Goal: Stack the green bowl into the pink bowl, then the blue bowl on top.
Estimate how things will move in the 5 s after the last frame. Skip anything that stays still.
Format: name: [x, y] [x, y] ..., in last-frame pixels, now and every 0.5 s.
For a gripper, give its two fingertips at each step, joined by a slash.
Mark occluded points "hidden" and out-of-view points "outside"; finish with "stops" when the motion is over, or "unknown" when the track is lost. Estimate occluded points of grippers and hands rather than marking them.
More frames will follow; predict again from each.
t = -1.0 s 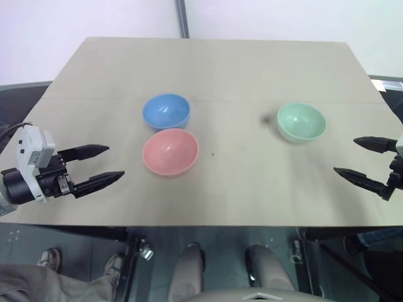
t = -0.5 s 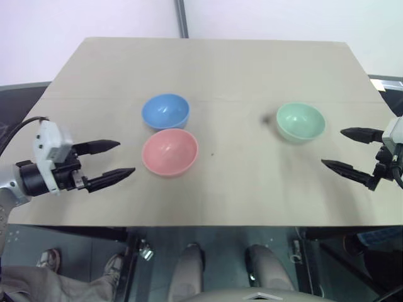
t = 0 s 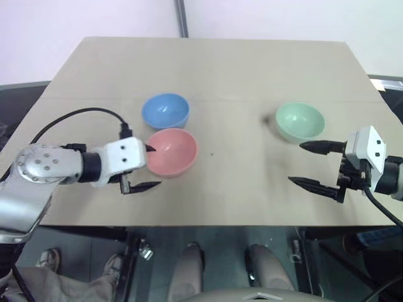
pink bowl: [170, 152] [170, 152] [185, 146] [201, 142] [215, 138] stops
green bowl: [300, 122] [300, 122] [300, 122] [300, 122] [300, 122] [296, 118] [256, 113] [216, 128] [218, 135] stops
blue bowl: [166, 113] [166, 113] [166, 113] [166, 113] [166, 113] [166, 113] [166, 113] [166, 113] [166, 112] [166, 111] [194, 105]
left gripper: [156, 150]/[162, 182] [161, 159]/[157, 180] [180, 154]/[178, 171] [200, 146]/[199, 167] [205, 131]/[209, 154] [172, 144]/[183, 164] [159, 154]/[172, 178] [146, 134]/[161, 163] [144, 111]/[154, 138] [165, 117]/[164, 133] [189, 112]/[191, 129]
right gripper: [299, 145]/[288, 177] [297, 154]/[287, 189] [297, 143]/[285, 175] [297, 131]/[281, 160] [292, 120]/[276, 143] [288, 126]/[278, 135] [250, 123]/[242, 133] [217, 124]/[210, 143] [234, 117]/[223, 143] [253, 115]/[238, 139] [264, 119]/[248, 142]

